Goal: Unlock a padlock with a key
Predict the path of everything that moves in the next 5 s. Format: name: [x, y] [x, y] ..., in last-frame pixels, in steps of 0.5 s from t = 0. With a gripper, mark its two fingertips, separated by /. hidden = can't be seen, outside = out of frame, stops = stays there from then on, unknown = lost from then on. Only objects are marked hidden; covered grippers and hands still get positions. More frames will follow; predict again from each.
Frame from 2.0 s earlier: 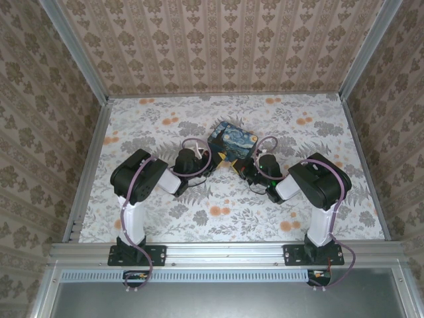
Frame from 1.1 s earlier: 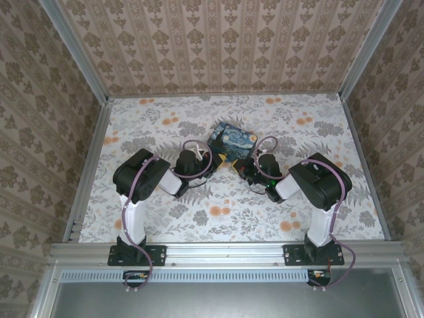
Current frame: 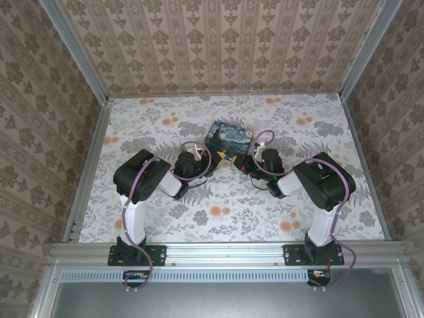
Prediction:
robot's right gripper: [231, 158]/[232, 158] [229, 155]/[229, 156] [230, 154]/[231, 155] [229, 153]/[229, 153] [228, 148]/[228, 148] [227, 148]/[228, 152] [230, 156]/[236, 163] [227, 170]/[237, 169] [229, 173]/[236, 168] [229, 175]/[235, 169] [225, 166]/[230, 161]

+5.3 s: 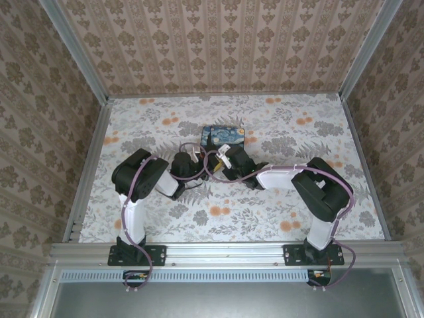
robot's left gripper: [224, 159]/[224, 159] [224, 159]/[224, 159] [224, 160]/[224, 160] [224, 160]/[224, 160] [224, 160]/[224, 160] [223, 159]/[223, 159] [223, 160]/[224, 158] [220, 163]/[222, 158] [212, 148]/[215, 141] [192, 127]/[202, 121] [187, 133]/[198, 128]
robot's right gripper: [227, 163]/[228, 162] [226, 164]/[226, 164] [226, 164]/[231, 162] [226, 174]/[234, 168] [224, 168]/[231, 161] [226, 162]/[227, 162] [221, 160]/[228, 158] [224, 149]/[231, 149] [229, 156]/[235, 156] stops

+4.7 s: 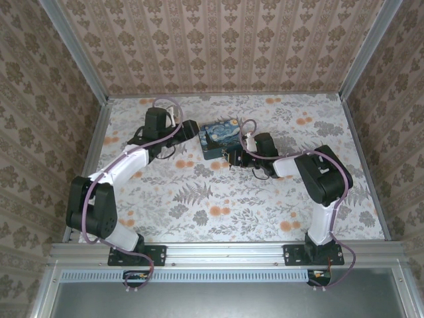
small teal padlock with keys: [229, 158] [228, 158] [229, 158] [231, 158] [233, 158] [236, 156] [242, 146] [249, 143] [245, 159] [223, 178] [217, 184]
robot's left gripper: [188, 131]/[199, 126] [188, 132]/[199, 127] [187, 132]/[199, 127] [196, 128]/[211, 128] [207, 134]/[222, 137] [210, 135]/[225, 141] [215, 135]/[229, 141] [217, 134]/[231, 140] [215, 134]/[231, 141] [204, 116]/[224, 121] [187, 127]/[211, 130]
robot's right gripper: [228, 156]/[234, 156] [226, 158]/[231, 157] [228, 158]/[228, 158] [233, 157]/[233, 157] [234, 157]/[234, 157] [237, 155]/[237, 155] [240, 150]/[240, 150] [254, 135]/[254, 135] [248, 157]/[248, 158] [220, 182]/[220, 182] [218, 183]/[222, 184]

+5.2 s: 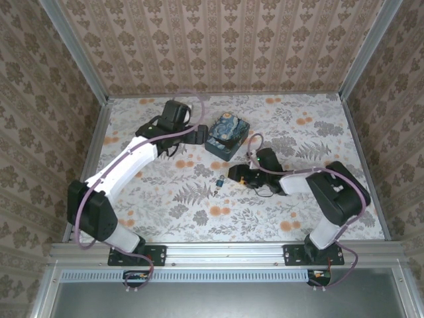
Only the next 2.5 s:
robot's left gripper: [179, 128]/[203, 130] [144, 130]/[170, 126] [111, 139]/[137, 132] [114, 149]/[137, 143] [126, 152]/[149, 150] [126, 150]/[149, 149]
robot's right gripper: [227, 174]/[235, 178] [260, 136]/[277, 142] [293, 130]/[317, 136] [297, 144]/[321, 149] [287, 147]/[309, 148] [286, 145]/[309, 146]

